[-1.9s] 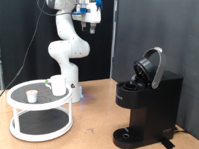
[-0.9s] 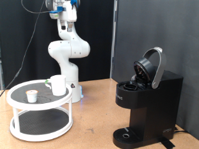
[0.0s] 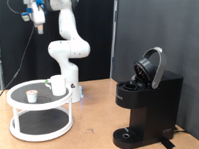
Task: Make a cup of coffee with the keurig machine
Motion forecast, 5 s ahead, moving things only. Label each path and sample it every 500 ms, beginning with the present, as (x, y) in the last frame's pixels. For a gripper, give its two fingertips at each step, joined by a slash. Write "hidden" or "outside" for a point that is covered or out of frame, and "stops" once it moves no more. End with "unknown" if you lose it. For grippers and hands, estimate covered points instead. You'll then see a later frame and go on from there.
white coffee pod with orange rim: (32, 96) (32, 96) (32, 96) (32, 96) (32, 96) (32, 96) (32, 96) (32, 96) (32, 96) (33, 90) (38, 80)
gripper: (38, 31)/(40, 33) (30, 32)/(32, 35) (29, 40)/(30, 42) (28, 56)/(28, 60) (29, 70)/(29, 75) (28, 80)/(28, 85) (30, 87)/(30, 93) (32, 90)/(33, 96) (33, 92)/(33, 96) (35, 88)/(35, 91) (34, 76)/(35, 79)

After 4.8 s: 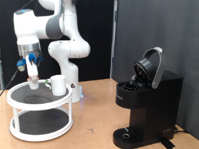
white coffee pod with orange rim: (33, 83) (45, 76) (58, 70) (70, 62) (91, 48) (96, 50) (110, 48) (113, 49) (118, 54) (124, 66) (126, 74)
gripper: (34, 79)/(35, 82) (40, 76)/(40, 77) (58, 67)/(58, 67) (71, 59)/(71, 59) (89, 47)/(90, 45) (93, 48)/(95, 47) (108, 45)/(111, 45) (111, 45)/(115, 44) (116, 50)/(119, 50) (122, 62)/(126, 62) (123, 72)/(127, 73)

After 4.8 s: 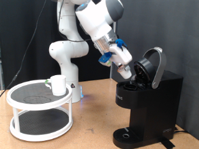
white coffee pod with orange rim: (125, 72) (127, 76) (129, 80) (129, 82) (129, 83) (129, 83) (129, 83) (129, 83) (129, 83) (130, 83) (130, 86)
gripper: (123, 68)/(127, 69) (125, 74)/(129, 75) (127, 76)/(131, 78) (126, 79)/(130, 80) (126, 80)/(130, 82) (125, 77)/(133, 79) (122, 70)/(131, 73) (122, 74)/(130, 77) (125, 75)/(133, 78) (125, 75)/(133, 79) (128, 75)/(137, 79)

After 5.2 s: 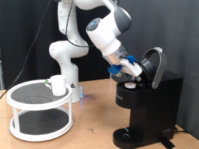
gripper: (129, 76)/(138, 79) (128, 75)/(137, 78) (119, 70)/(126, 72) (119, 63)/(126, 65) (116, 45)/(122, 44) (114, 37)/(120, 34) (128, 32)/(135, 29) (144, 31)/(153, 29) (150, 30)/(159, 29) (160, 31)/(171, 31) (163, 34)/(175, 34)

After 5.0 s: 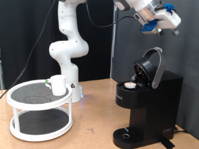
black coffee maker lid with silver handle: (150, 68) (150, 68) (150, 68) (150, 68) (149, 67) (145, 68) (142, 71) (140, 74) (138, 77) (137, 79) (137, 81)
gripper: (163, 34)/(175, 34) (164, 39)/(175, 40) (162, 46)/(167, 47) (163, 50)/(163, 50) (160, 49)/(160, 49) (150, 47)/(150, 47) (139, 51)/(139, 51) (130, 57)/(130, 57) (123, 66)/(123, 66) (119, 78)/(119, 78) (119, 79)/(119, 79)

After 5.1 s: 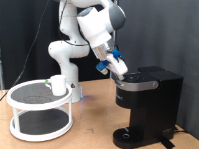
gripper: (121, 79)/(121, 79) (129, 66)/(129, 66) (126, 64)/(126, 64) (113, 61)/(113, 61) (109, 59)/(109, 59) (97, 55)/(97, 55) (90, 51)/(90, 51) (75, 55)/(75, 55) (61, 54)/(61, 54) (56, 54)/(56, 54) (46, 53)/(46, 53)

